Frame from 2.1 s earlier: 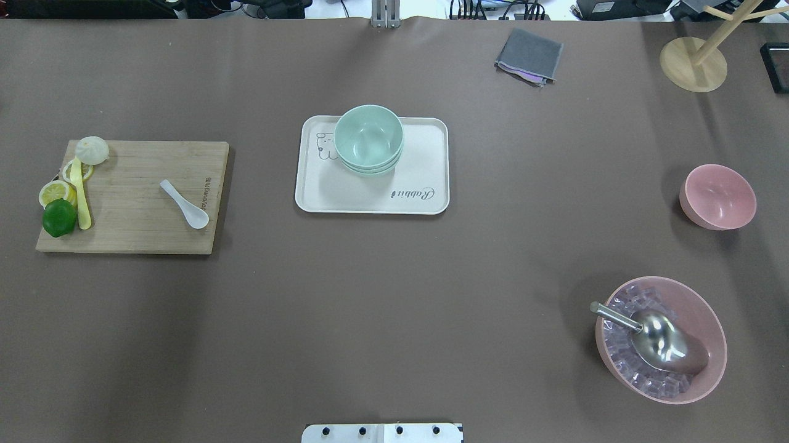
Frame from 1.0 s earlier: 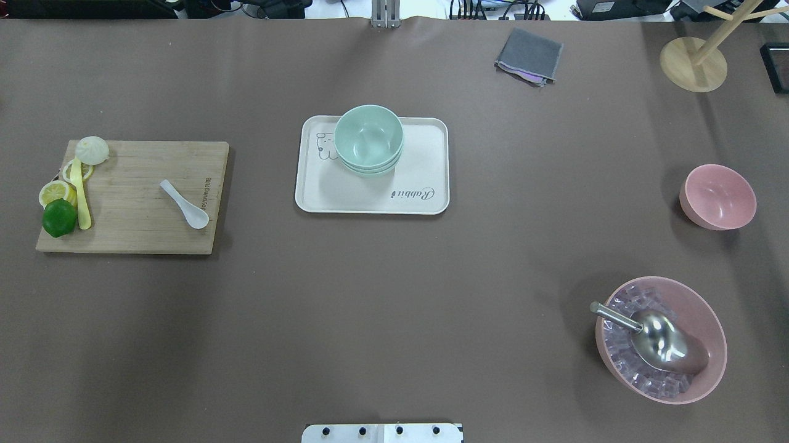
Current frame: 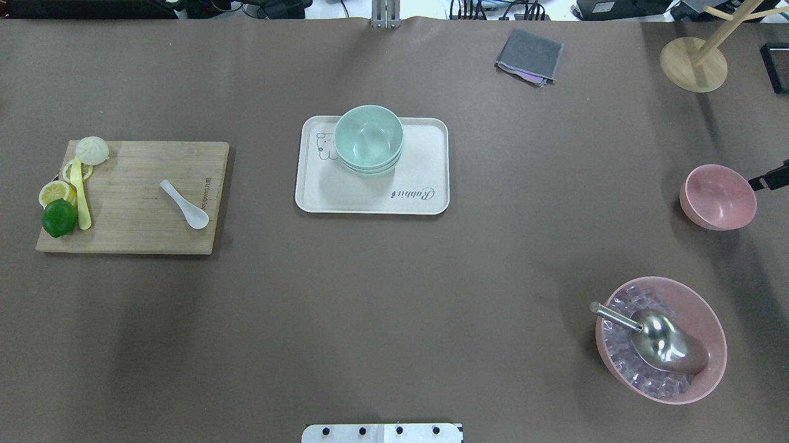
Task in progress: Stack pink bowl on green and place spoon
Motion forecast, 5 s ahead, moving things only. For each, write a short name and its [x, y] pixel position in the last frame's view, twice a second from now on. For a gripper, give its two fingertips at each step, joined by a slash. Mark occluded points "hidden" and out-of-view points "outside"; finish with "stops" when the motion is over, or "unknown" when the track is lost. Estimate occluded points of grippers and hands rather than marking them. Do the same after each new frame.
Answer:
small pink bowl: [718, 197] [718, 197] [718, 197] [718, 197] [718, 197] [712, 193] [666, 174] [559, 138] [445, 110] [405, 112] [383, 121]
robot's right gripper: [751, 185]/[782, 167] [744, 206]/[775, 190] [742, 205]/[773, 190] [733, 202]/[765, 189] [731, 205]/[758, 194] [737, 196]/[738, 195] [705, 159]/[706, 158] [587, 136]/[589, 136] [472, 115]/[474, 115] [407, 115]/[409, 115] [394, 126]/[396, 127]

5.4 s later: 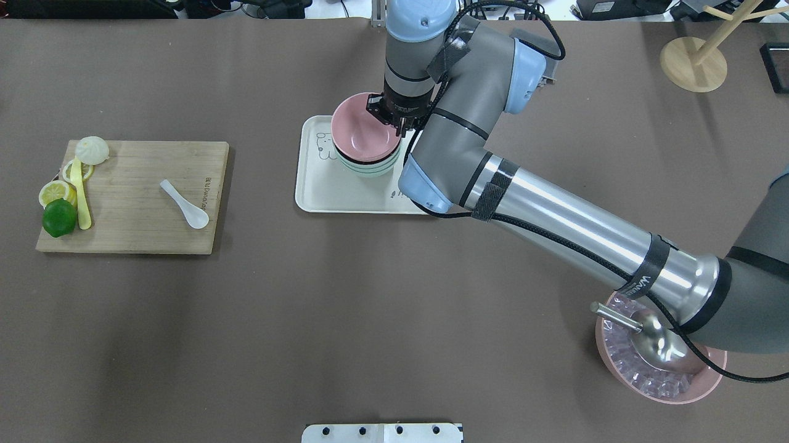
robot's left gripper: outside outside outside outside outside outside [67, 136]/[114, 116] [125, 155]/[170, 134] [142, 179]/[185, 159] [158, 195]/[193, 178] [176, 192]/[184, 188]
robot's right gripper: [399, 133]/[401, 134] [399, 141]/[401, 141] [399, 142]/[402, 143] [391, 132]/[423, 136] [450, 121]/[495, 122] [561, 84]/[607, 78] [726, 64]/[773, 52] outside outside outside outside

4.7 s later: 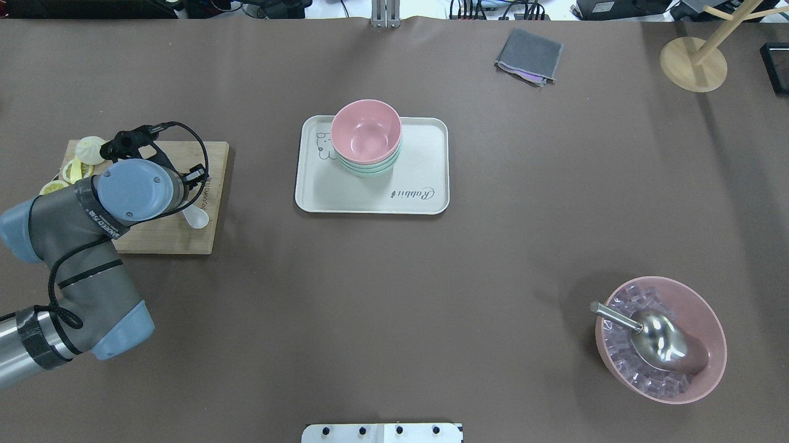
white soup spoon: [186, 206] [184, 208] [210, 188] [263, 153] [337, 106] hidden hidden hidden [355, 128] stops
robot's left gripper: [164, 196]/[192, 182] [177, 191]/[183, 188] [192, 180]/[195, 179] [252, 133]/[254, 130] [317, 97]/[319, 94] [342, 112]/[344, 109] [346, 125]/[353, 115] [332, 138]/[364, 104] [252, 156]/[303, 139] [91, 131]/[154, 137] outside

